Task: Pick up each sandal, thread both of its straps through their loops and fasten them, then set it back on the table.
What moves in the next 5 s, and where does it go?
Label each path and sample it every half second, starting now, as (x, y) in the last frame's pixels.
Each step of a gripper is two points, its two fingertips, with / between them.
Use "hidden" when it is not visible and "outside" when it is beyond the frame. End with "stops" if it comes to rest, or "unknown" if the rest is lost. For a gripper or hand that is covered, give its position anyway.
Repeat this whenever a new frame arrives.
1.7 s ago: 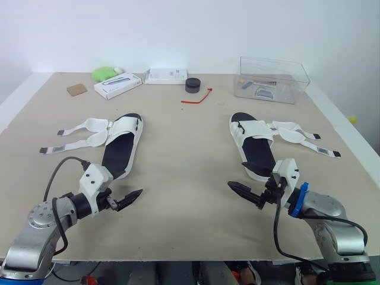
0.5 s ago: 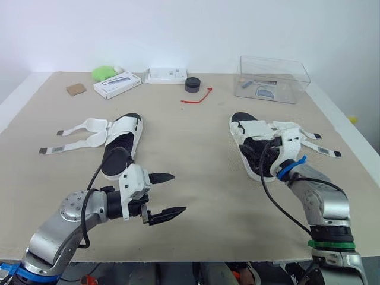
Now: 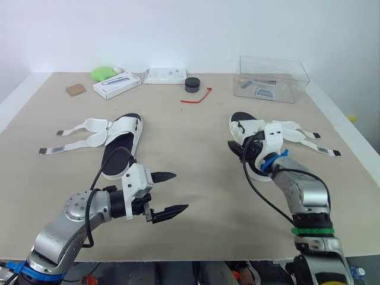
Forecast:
white and black strap sandal: (260, 143) (241, 156) (221, 170) (213, 177) (213, 181) (211, 182) stops
left gripper: (176, 175)/(189, 205) (170, 173)/(182, 202) (164, 170)/(175, 199) (161, 164)/(173, 192) (160, 154)/(174, 184) (151, 167)/(166, 194) (158, 171)/(168, 199) (163, 171)/(169, 189) (168, 180)/(170, 187) (170, 183)/(171, 186) (171, 182)/(172, 185)
right gripper: (243, 137)/(228, 142) (235, 153)/(223, 164) (227, 170)/(217, 186) (224, 179)/(216, 198) (225, 183)/(218, 202) (223, 184)/(216, 202) (219, 179)/(229, 203) (222, 151)/(221, 160) (212, 144)/(209, 143) (205, 136)/(203, 133) (202, 123)/(199, 120)

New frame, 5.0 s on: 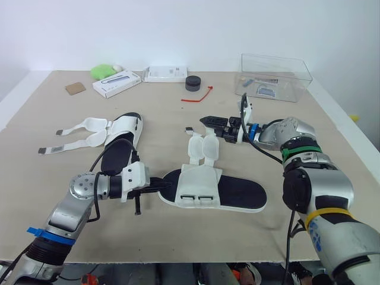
right gripper: (202, 123)/(199, 120) (200, 135)/(201, 136) (197, 146)/(203, 152) (211, 146)/(215, 156) (229, 143)/(229, 157) (233, 155)/(229, 170) (213, 189)/(209, 202) (199, 212)/(194, 222) (194, 213)/(190, 218) (198, 188)/(197, 190) (209, 163)/(207, 164)

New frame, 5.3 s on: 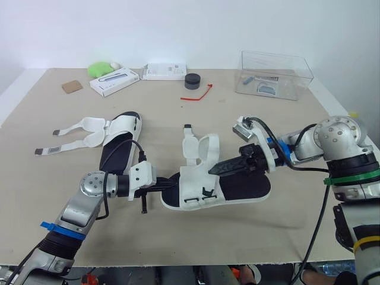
white and black strap sandal: (211, 182) (212, 183) (214, 190) (214, 192) (214, 193) (215, 195) (216, 199) (216, 201) (217, 203) stops
right gripper: (209, 171)/(208, 173) (212, 180)/(211, 182) (211, 183)/(210, 185) (210, 186)/(209, 188) (208, 187)/(207, 189) (208, 191)/(207, 192) (205, 193)/(204, 195) (207, 195)/(206, 197) (208, 198)/(207, 199) (208, 199)/(207, 201) (208, 201)/(207, 202)

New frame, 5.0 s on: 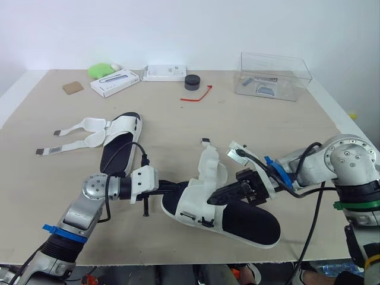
white and black strap sandal: (217, 205) (217, 205) (216, 203) (208, 194) (197, 175) (197, 166) (199, 163) stops
left gripper: (179, 185)/(180, 188) (179, 185)/(180, 188) (179, 186)/(180, 188) (175, 186)/(176, 189) (169, 169)/(170, 172) (168, 162)/(169, 165) (168, 169)/(169, 171) (167, 172)/(167, 175) stops
right gripper: (208, 201)/(207, 202) (214, 199)/(212, 206) (221, 187)/(223, 198) (217, 180)/(218, 187) (208, 163)/(208, 166) (206, 153)/(207, 157) (210, 153)/(210, 157) (212, 148)/(210, 156) (206, 144)/(203, 152) (192, 158)/(188, 161) (189, 162)/(186, 165)

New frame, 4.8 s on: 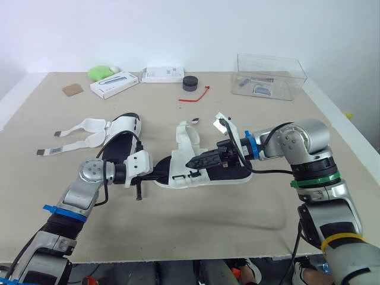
right gripper: (189, 162)/(185, 166) (189, 162)/(188, 163) (191, 162)/(190, 164) (193, 163)/(191, 165) (193, 164)/(191, 166) (194, 167)/(193, 169) (192, 166)/(191, 167) (193, 167)/(192, 169) (195, 169)/(193, 171) (195, 162)/(193, 164) (194, 153)/(191, 156)

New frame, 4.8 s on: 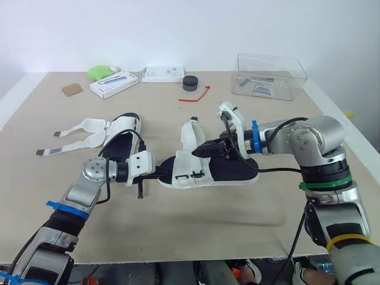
right gripper: (195, 150)/(191, 153) (194, 159)/(192, 161) (194, 167)/(193, 169) (195, 161)/(193, 164) (199, 158)/(195, 162) (212, 183)/(209, 190) (209, 183)/(205, 189) (207, 183)/(203, 188) (206, 185)/(203, 189) (206, 191)/(204, 195) (210, 201)/(207, 209)

